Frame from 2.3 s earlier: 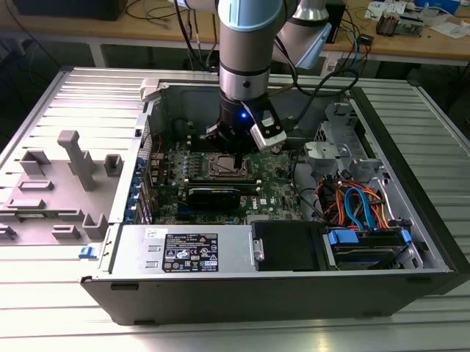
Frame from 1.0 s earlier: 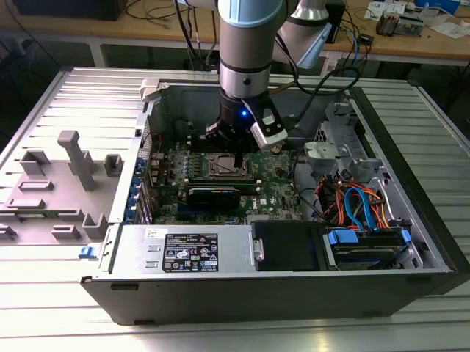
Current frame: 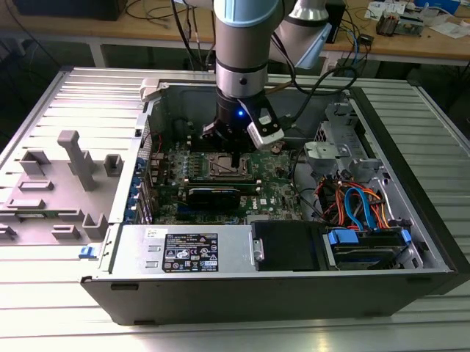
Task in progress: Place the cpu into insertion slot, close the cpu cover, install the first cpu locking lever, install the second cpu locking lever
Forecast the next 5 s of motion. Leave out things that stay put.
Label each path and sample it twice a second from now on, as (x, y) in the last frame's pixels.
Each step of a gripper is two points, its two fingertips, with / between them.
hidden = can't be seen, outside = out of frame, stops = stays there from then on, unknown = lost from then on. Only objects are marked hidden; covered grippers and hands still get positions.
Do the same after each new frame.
gripper: (236, 164)/(236, 164) (235, 163)/(235, 163) (235, 165)/(235, 165) (231, 167)/(231, 167) (231, 167)/(230, 167) (231, 167)/(230, 167) (231, 167)/(230, 167) (229, 167)/(229, 167) stops

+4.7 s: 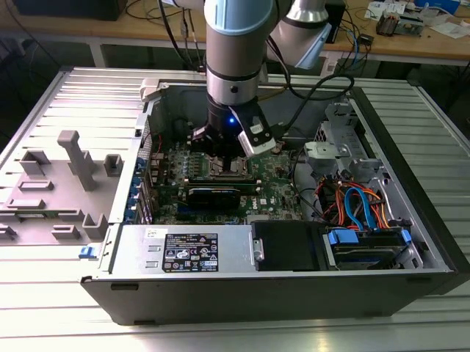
gripper: (227, 167)/(227, 167) (225, 168)/(225, 168) (222, 170)/(221, 170) (220, 172)/(219, 172) (217, 173)/(217, 173) (215, 174)/(215, 174) stops

